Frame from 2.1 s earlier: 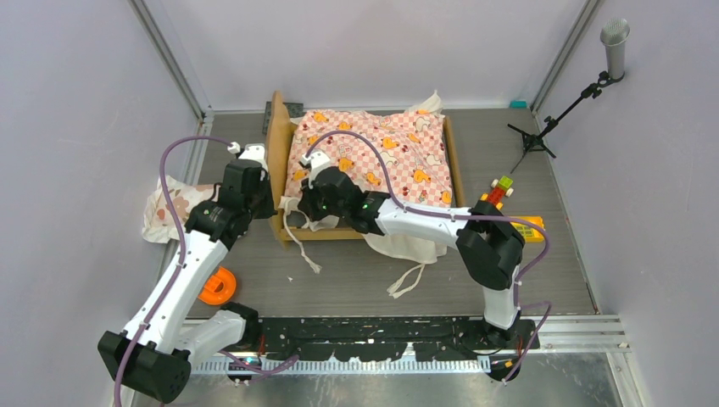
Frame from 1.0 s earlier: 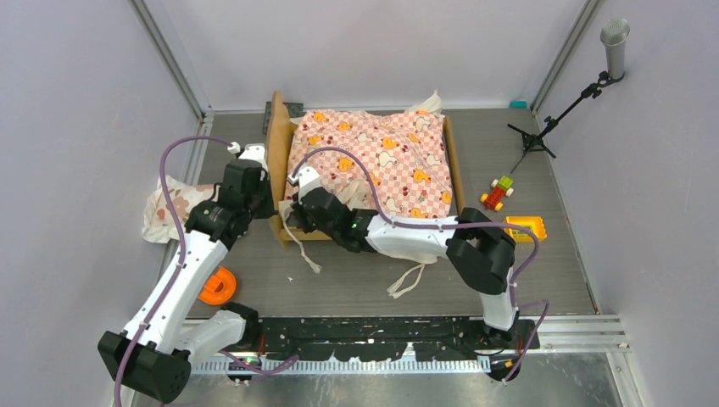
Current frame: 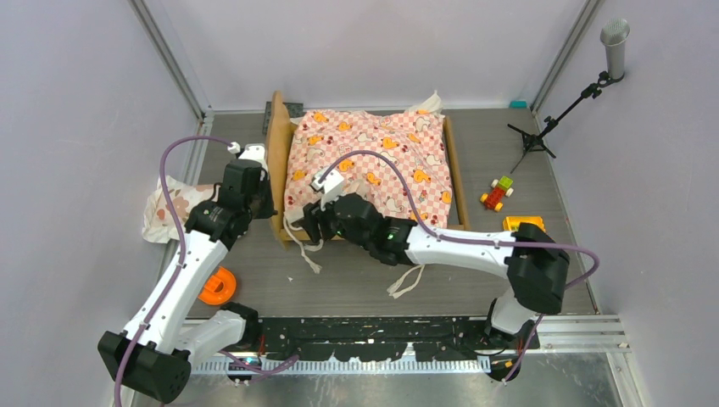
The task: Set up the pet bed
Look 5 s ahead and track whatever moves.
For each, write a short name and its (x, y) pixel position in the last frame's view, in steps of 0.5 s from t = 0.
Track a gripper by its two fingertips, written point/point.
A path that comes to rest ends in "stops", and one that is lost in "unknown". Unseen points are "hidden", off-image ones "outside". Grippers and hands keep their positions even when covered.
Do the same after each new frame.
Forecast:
wooden pet bed frame: (366, 172) (366, 172) (366, 172) (366, 172) (366, 172) (366, 172) (366, 172) (366, 172) (366, 172) (367, 159) (367, 157)
pink checkered cushion with ties: (368, 177) (368, 177) (368, 177) (368, 177) (368, 177) (368, 177) (370, 177) (371, 177) (371, 177) (371, 158) (371, 158)
robot's left gripper: (268, 202)/(271, 202) (268, 202)/(272, 202) (269, 202)/(272, 202) (269, 202)/(272, 202) (269, 202)/(272, 202) (261, 206)/(280, 205) (272, 240)/(286, 237) (282, 257)/(295, 252) (282, 252)/(295, 246) (285, 243)/(301, 238) (288, 245)/(303, 240)
robot's right gripper: (300, 222)/(315, 210) (312, 268)/(328, 259) (321, 246)/(340, 242) (312, 242)/(327, 239) (320, 242)/(320, 242) (316, 265)/(316, 265) (312, 284)/(312, 284) (311, 289)/(312, 288) (330, 259)/(335, 257) (347, 222)/(351, 221) (329, 242)/(338, 238)

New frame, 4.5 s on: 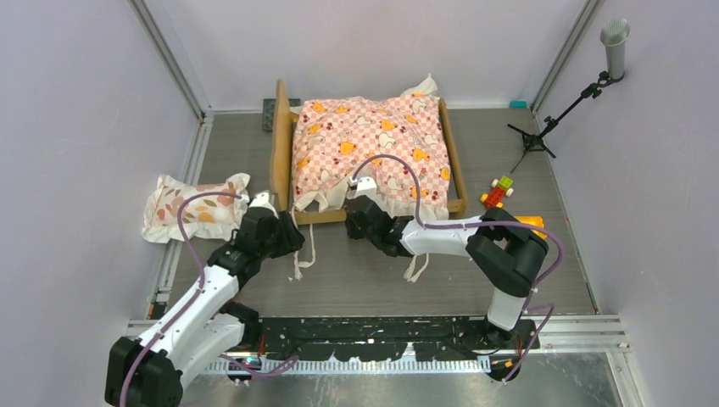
robot's left gripper: (286, 242)/(302, 237) (288, 245)/(303, 240) (289, 250)/(302, 246) (279, 242)/(294, 235) (249, 235)/(266, 227) (243, 238)/(261, 230) (234, 239)/(254, 230) (233, 239)/(253, 230) (238, 242)/(258, 233) (269, 245)/(287, 238) (293, 239)/(310, 231)
robot's right gripper: (348, 221)/(352, 220) (326, 247)/(336, 243) (323, 274)/(333, 269) (304, 283)/(319, 276) (288, 275)/(304, 271) (291, 275)/(296, 273) (291, 272)/(291, 272) (289, 259)/(289, 259) (318, 257)/(318, 257) (332, 256)/(332, 256) (322, 255)/(322, 255)

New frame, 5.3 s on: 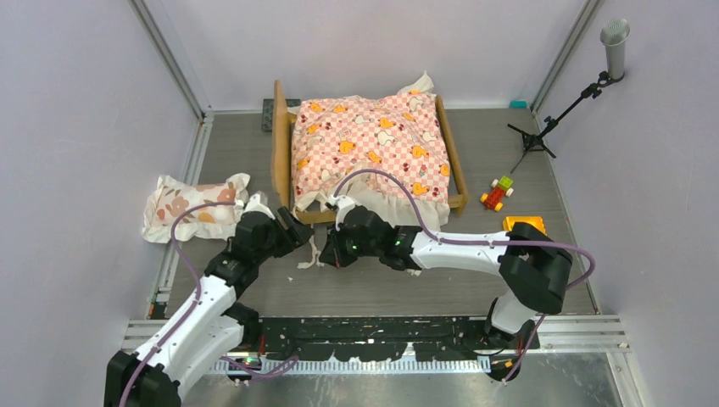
robot's left gripper: (295, 239)/(311, 230) (302, 236)/(311, 230) (302, 235)/(304, 234) (293, 234)/(294, 234) (292, 239)/(294, 239) (289, 242)/(298, 237) (286, 240)/(299, 234) (267, 244)/(281, 236) (257, 248)/(272, 239) stops
robot's right gripper: (321, 258)/(321, 258) (319, 257)/(319, 257) (323, 256)/(323, 256) (329, 256)/(329, 256) (327, 255)/(329, 254) (327, 255)/(339, 246) (333, 266)/(341, 250) (323, 267)/(316, 250) (319, 269)/(310, 257) stops

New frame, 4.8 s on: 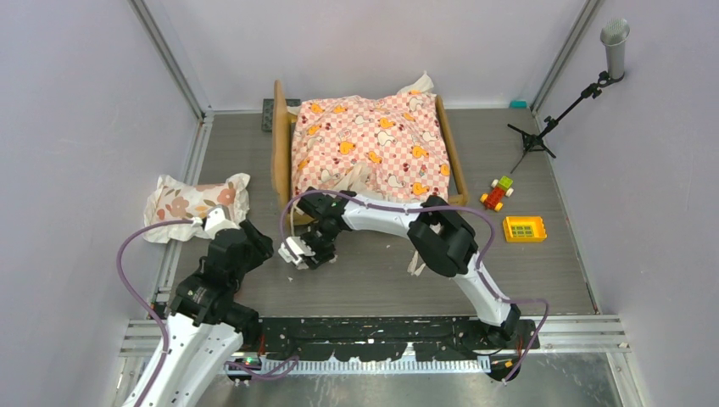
robot's left gripper: (253, 248)/(269, 239) (250, 247)/(266, 238) (250, 248)/(266, 238) (266, 248)/(283, 238) (285, 240)/(301, 232) (293, 233)/(303, 229) (300, 229)/(301, 228) (298, 232)/(299, 231) stops
robot's right gripper: (313, 268)/(304, 259) (315, 267)/(311, 263) (311, 265)/(311, 265) (311, 266)/(311, 266) (309, 265)/(309, 265) (310, 266)/(310, 266) (313, 268)/(313, 268) (306, 256)/(306, 256) (310, 250)/(310, 250) (313, 241)/(313, 241) (306, 232)/(306, 232)

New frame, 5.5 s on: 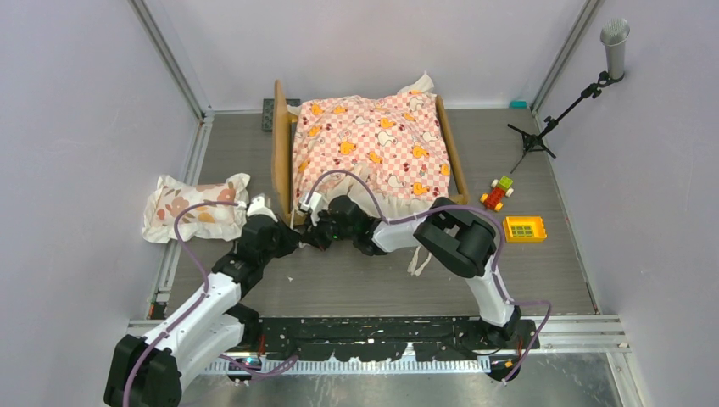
robot's left gripper: (297, 235)/(298, 235) (293, 244)/(299, 241) (286, 246)/(298, 241) (273, 244)/(293, 236) (255, 245)/(271, 232) (263, 244)/(280, 228) (271, 241)/(282, 229) (278, 238)/(281, 235) stops
robot's right gripper: (300, 239)/(300, 239) (295, 243)/(295, 243) (291, 245)/(291, 245) (288, 245)/(288, 245) (288, 246)/(288, 246) (285, 243)/(285, 243) (284, 242)/(284, 242) (283, 241)/(283, 241) (296, 252)/(297, 242) (308, 245)/(310, 229) (305, 247)/(306, 231)

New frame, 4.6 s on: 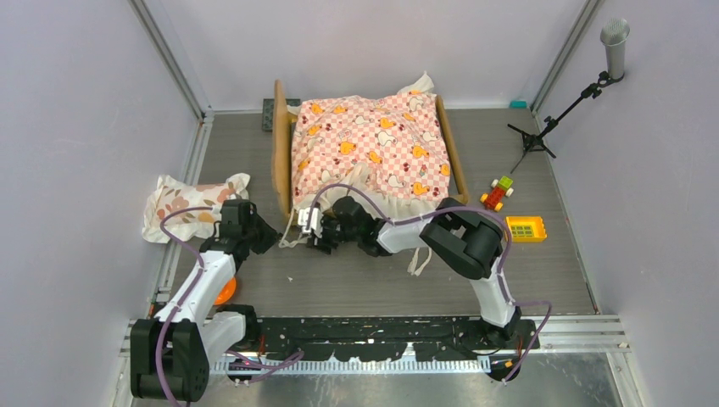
robot's left gripper: (280, 236)/(280, 235) (280, 236)/(280, 235) (280, 235)/(281, 234) (279, 235)/(280, 234) (266, 217)/(267, 216) (254, 220)/(254, 219) (253, 223)/(253, 223) (277, 259)/(287, 246) (257, 235)/(275, 219) (248, 218)/(267, 204) (251, 209)/(271, 197)
robot's right gripper: (307, 244)/(309, 228) (305, 248)/(307, 232) (307, 242)/(307, 236) (320, 238)/(320, 238) (343, 233)/(343, 233) (361, 226)/(361, 226) (362, 227)/(362, 227) (342, 284)/(353, 260) (384, 210)/(413, 198) (465, 167)/(497, 171) (458, 173)/(476, 174)

